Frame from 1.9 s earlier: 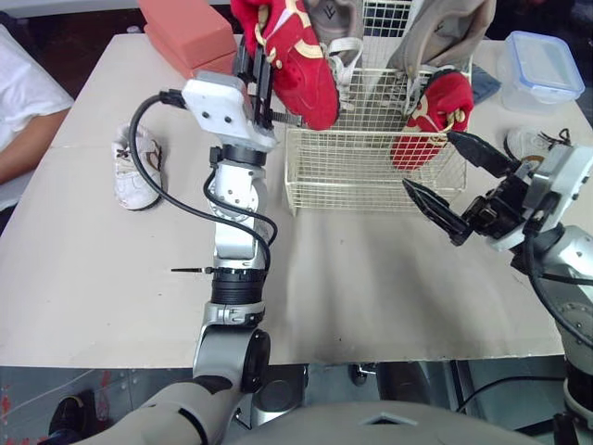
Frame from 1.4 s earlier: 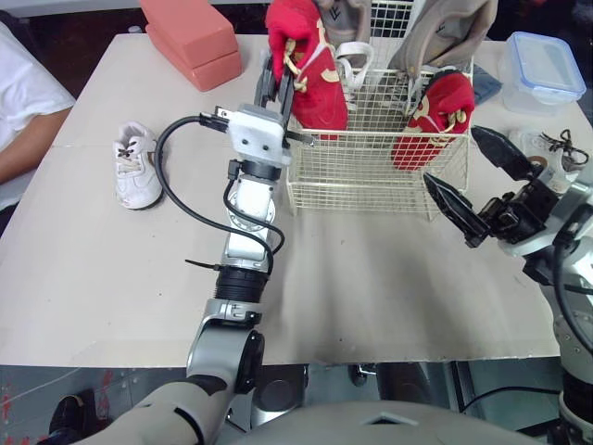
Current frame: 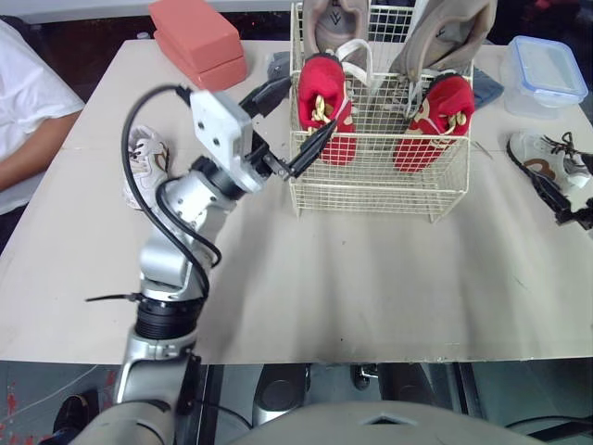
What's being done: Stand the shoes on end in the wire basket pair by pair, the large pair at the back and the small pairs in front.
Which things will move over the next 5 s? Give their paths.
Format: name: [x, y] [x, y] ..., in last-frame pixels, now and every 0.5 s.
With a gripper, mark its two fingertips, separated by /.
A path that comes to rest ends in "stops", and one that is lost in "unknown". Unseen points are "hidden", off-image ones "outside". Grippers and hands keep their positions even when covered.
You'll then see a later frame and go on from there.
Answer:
small white and brown shoe: [542, 159] [542, 159] [538, 159] [507, 123] [460, 64] [392, 105] [368, 147] [356, 165] [351, 173] [364, 137] [375, 137]
left gripper: [294, 78]/[336, 121] [316, 100]/[345, 150] [325, 110]/[350, 164] [320, 111]/[342, 163] [309, 112]/[327, 158] [304, 119]/[319, 163] [309, 140]/[318, 187] [309, 158]/[316, 197] [309, 174]/[319, 197] [316, 156]/[329, 173] [327, 159]/[342, 174]
right gripper: [531, 173]/[582, 155] [550, 172]/[590, 163] [554, 173]/[580, 170] [549, 144]/[562, 135] [533, 95]/[540, 74] [469, 127]/[469, 106] [422, 155]/[422, 140] [406, 167]/[405, 153] [404, 175]/[399, 162] [412, 181]/[433, 136] [395, 153]/[407, 135]

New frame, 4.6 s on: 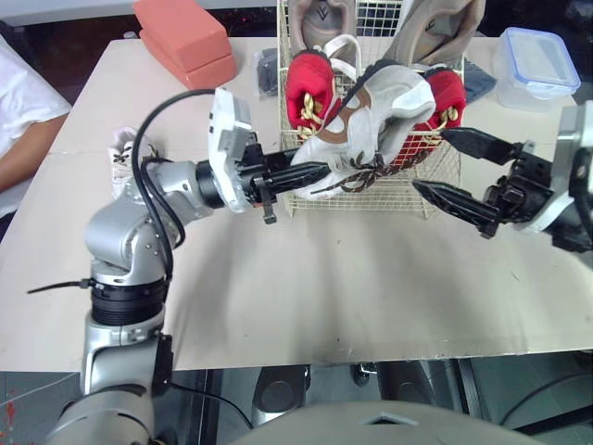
small white and brown shoe: [366, 128] [377, 139] [417, 118] [435, 140] [438, 160] stops
left gripper: [317, 151]/[332, 168] [330, 160]/[345, 175] [323, 146]/[342, 180] [319, 142]/[337, 188] [318, 145]/[335, 195] [299, 139]/[320, 183] [223, 120]/[252, 146] [127, 126]/[166, 135] [89, 157]/[127, 151] [94, 161]/[120, 154] [102, 156]/[116, 151]
right gripper: [412, 183]/[440, 133] [390, 146]/[399, 135] [436, 130]/[446, 120] [448, 150]/[461, 142] [445, 164]/[472, 164] [448, 190]/[487, 175] [411, 248]/[445, 198] [377, 258]/[408, 198] [371, 254]/[402, 193] [370, 249]/[402, 189] [369, 245]/[401, 184]

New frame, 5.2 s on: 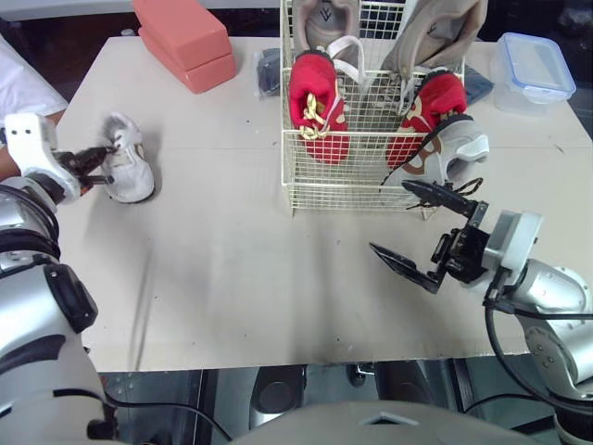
small white and brown shoe: [128, 159] [201, 111] [274, 63] [325, 81] [363, 101] [371, 113] [363, 127] [337, 114] [304, 114] [307, 150] [308, 157]
left gripper: [106, 154]/[114, 149] [169, 96]/[179, 93] [233, 38]/[245, 36] [283, 66]/[294, 67] [320, 94]/[333, 98] [307, 76]/[346, 121] [330, 108]/[340, 131] [302, 101]/[311, 111] [262, 110]/[273, 113] [275, 150]/[285, 154] [262, 185]/[285, 198]
right gripper: [369, 243]/[401, 183] [368, 201]/[403, 148] [367, 159]/[404, 113] [363, 142]/[395, 118] [361, 134]/[390, 126] [372, 146]/[399, 133] [371, 162]/[395, 146] [369, 178]/[399, 132] [383, 184]/[417, 136] [393, 205]/[428, 159] [412, 224]/[445, 180]

